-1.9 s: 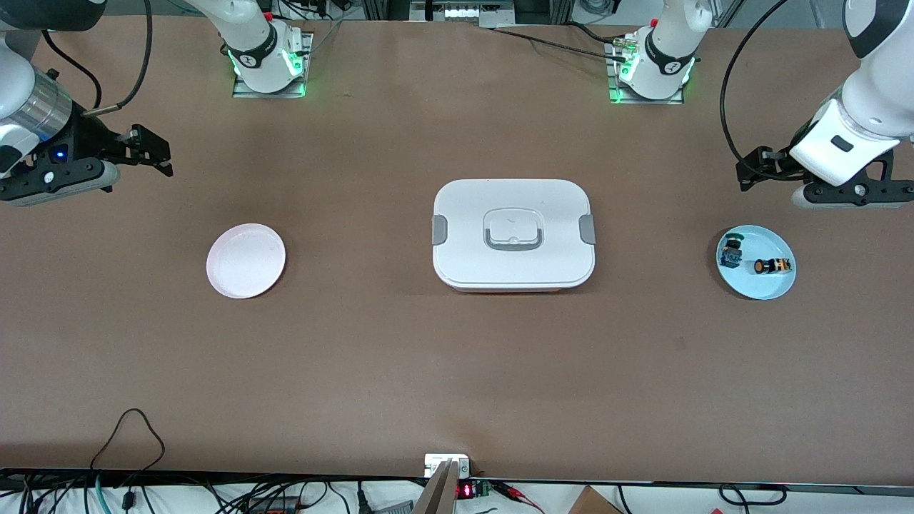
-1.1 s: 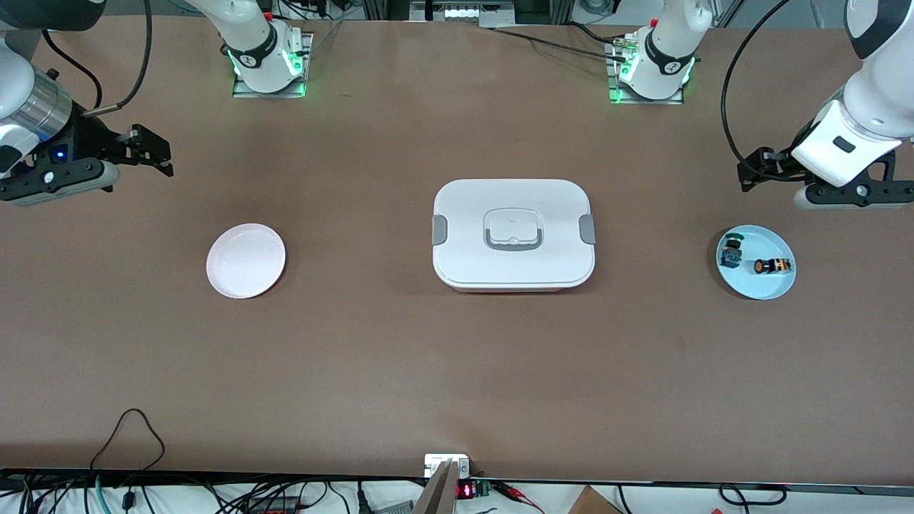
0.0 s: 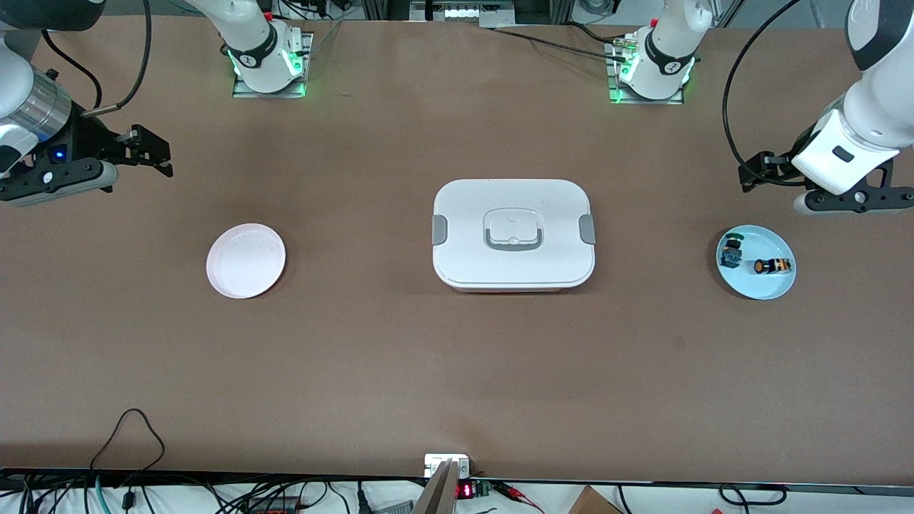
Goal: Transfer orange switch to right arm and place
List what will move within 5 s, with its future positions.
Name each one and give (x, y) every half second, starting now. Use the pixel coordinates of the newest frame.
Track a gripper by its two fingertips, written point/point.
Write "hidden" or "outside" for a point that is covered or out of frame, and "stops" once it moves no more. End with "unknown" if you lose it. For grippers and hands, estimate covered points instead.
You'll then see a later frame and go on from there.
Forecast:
orange and black switch: (773, 266) (773, 266) (773, 266) (773, 266) (773, 266) (773, 266) (770, 266) (769, 265) (776, 262) (761, 258) (747, 253)
robot's left gripper: (744, 187)/(802, 185) (762, 205)/(815, 198) (765, 234)/(813, 225) (777, 265)/(820, 262) (767, 270)/(807, 268) (761, 269)/(800, 268) (753, 268)/(791, 267) (754, 267)/(783, 268) (768, 266)/(799, 269) (788, 250)/(821, 254) (728, 243)/(752, 258)

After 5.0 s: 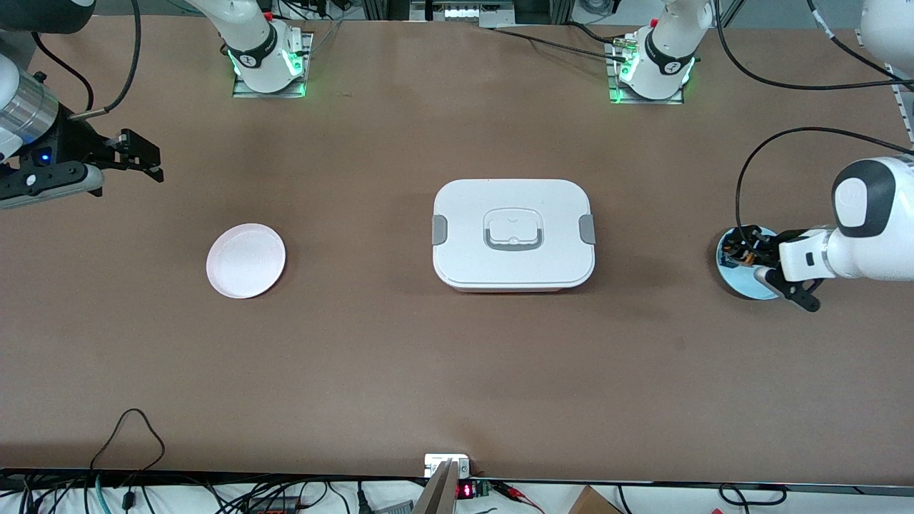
orange and black switch: (745, 253) (676, 253) (608, 254) (527, 224) (480, 225) (448, 226) (443, 226) (438, 223) (438, 223) (437, 225) (432, 229)
robot's left gripper: (723, 243)/(745, 260) (675, 245)/(678, 275) (605, 237)/(599, 270) (528, 205)/(517, 238) (480, 206)/(474, 241) (442, 207)/(439, 243) (438, 207)/(436, 244) (434, 203)/(432, 240) (434, 204)/(432, 241) (433, 205)/(431, 243) (438, 201)/(436, 251)
robot's right gripper: (103, 191)/(159, 178) (102, 193)/(158, 181) (178, 187)/(218, 169) (275, 188)/(292, 171) (364, 212)/(366, 197) (437, 208)/(438, 191) (439, 209)/(439, 195) (443, 209)/(443, 200) (446, 213)/(446, 207) stops

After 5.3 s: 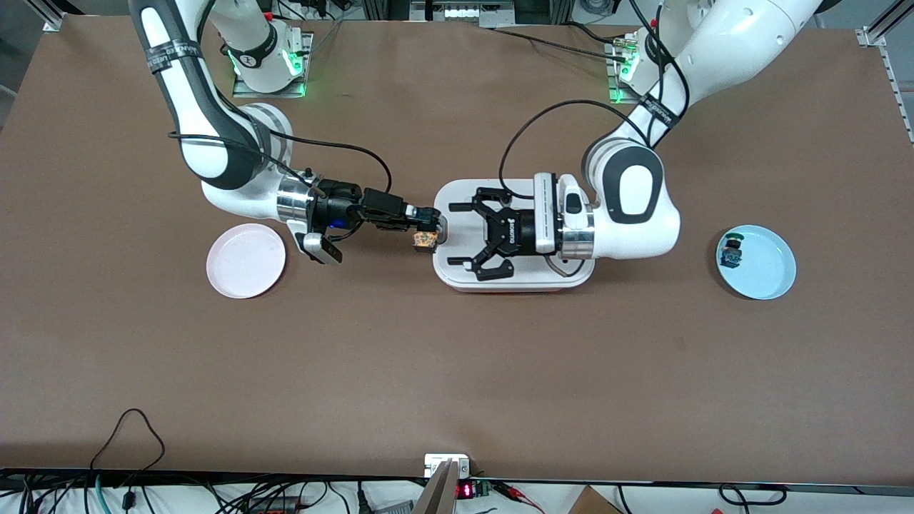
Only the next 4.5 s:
orange and black switch: (426, 233) (378, 234) (292, 235) (231, 246) (220, 259) (234, 261) (247, 262) stops
robot's left gripper: (449, 210)/(448, 260) (523, 214)/(515, 263) (582, 224)/(580, 271) (652, 214)/(665, 259) (675, 186)/(717, 214) (722, 208)/(778, 217) (761, 196)/(817, 197) (755, 194)/(811, 194) (754, 191)/(809, 190) (755, 186)/(811, 186)
robot's right gripper: (434, 223)/(433, 217) (383, 224)/(383, 217) (289, 224)/(296, 218) (203, 236)/(218, 231) (214, 253)/(231, 251) (240, 255)/(255, 253) (239, 257)/(256, 255) (184, 244)/(230, 238) (119, 202)/(174, 194) (121, 195)/(175, 188)

